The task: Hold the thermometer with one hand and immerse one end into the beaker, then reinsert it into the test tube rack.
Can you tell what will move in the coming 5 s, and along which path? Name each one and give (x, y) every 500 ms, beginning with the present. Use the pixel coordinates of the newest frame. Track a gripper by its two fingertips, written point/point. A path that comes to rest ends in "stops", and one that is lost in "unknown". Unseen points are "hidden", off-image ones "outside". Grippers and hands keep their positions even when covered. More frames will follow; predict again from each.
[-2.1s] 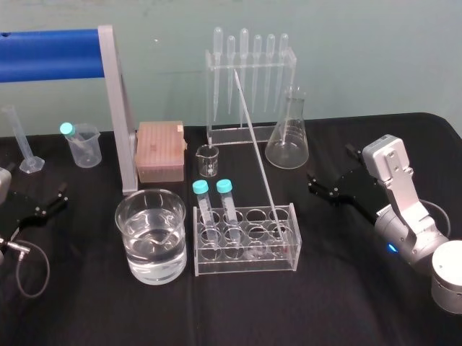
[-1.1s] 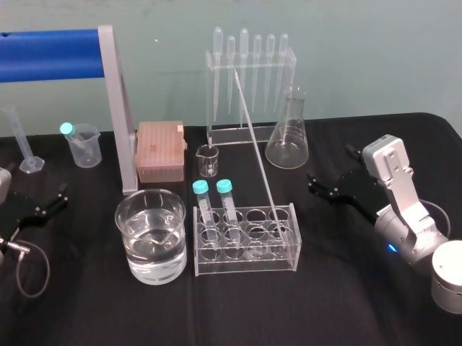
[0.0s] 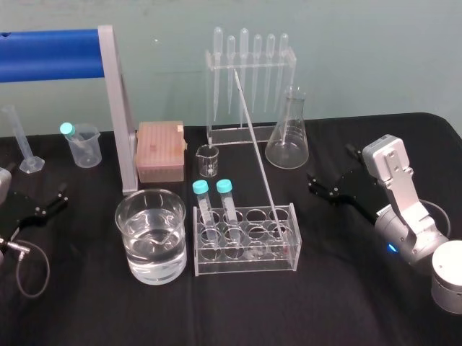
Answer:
robot's right gripper: (308, 170)/(345, 148) (319, 133)/(360, 116) (287, 87)/(328, 70) (242, 96)/(279, 80) (227, 107)/(263, 93) (220, 119)/(255, 106) (219, 123)/(253, 110) (218, 123)/(253, 110) (224, 120)/(246, 112) (234, 118)/(240, 116) (237, 118)/(240, 117)

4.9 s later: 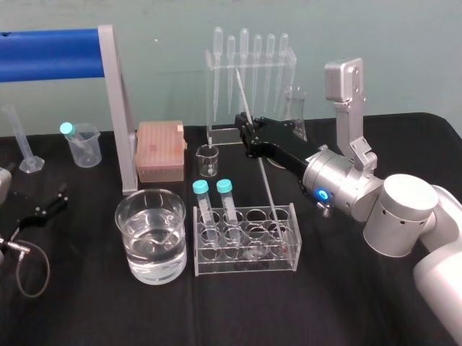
glass thermometer: (261, 161) (261, 159) (260, 119) (235, 89) (193, 67) (159, 78) (131, 111) (132, 139) (130, 148) stops
robot's right gripper: (237, 118)/(240, 117) (238, 117)/(240, 116) (240, 80)/(243, 79) (226, 27)/(229, 25) outside (117, 24)/(119, 21) (98, 64)/(99, 61) (98, 97)/(99, 95) (96, 110)/(98, 107) (100, 111)/(102, 108) (100, 111)/(102, 109)

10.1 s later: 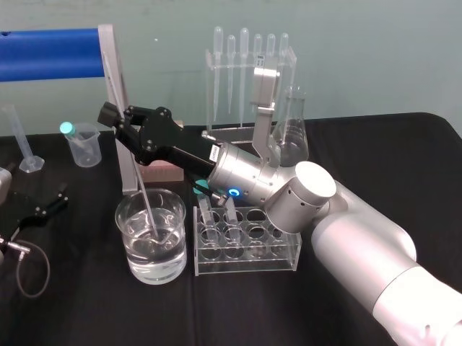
glass thermometer: (131, 150) (131, 150) (131, 150) (132, 149) (135, 136) (166, 83) (254, 36) (309, 74) (306, 106) (293, 126) (286, 137)
robot's right gripper: (100, 111)/(102, 109) (100, 112)/(102, 109) (100, 112)/(102, 109) (100, 111)/(102, 109) (101, 98)/(102, 96) (138, 19)/(139, 16) outside (302, 27)/(304, 24) (294, 64)/(296, 62) (279, 81)/(281, 79) (268, 98)/(270, 96)

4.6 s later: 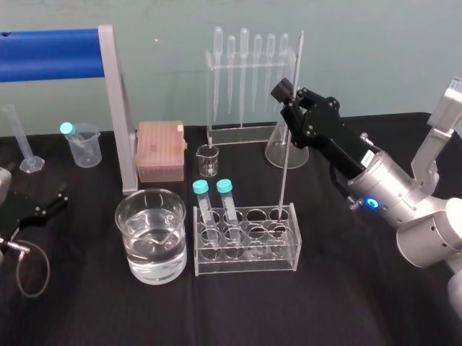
glass thermometer: (290, 130) (285, 139) (280, 148) (276, 155) (276, 156) (273, 157) (263, 160) (256, 163) stops
robot's right gripper: (276, 85)/(278, 83) (266, 101)/(268, 99) (262, 110)/(264, 108) (259, 116)/(260, 115) (259, 116)/(261, 115) (254, 117)/(262, 111) (247, 121)/(266, 106) (245, 124)/(269, 105) (277, 108)/(314, 92) (325, 136)/(368, 126) (323, 142)/(365, 132)

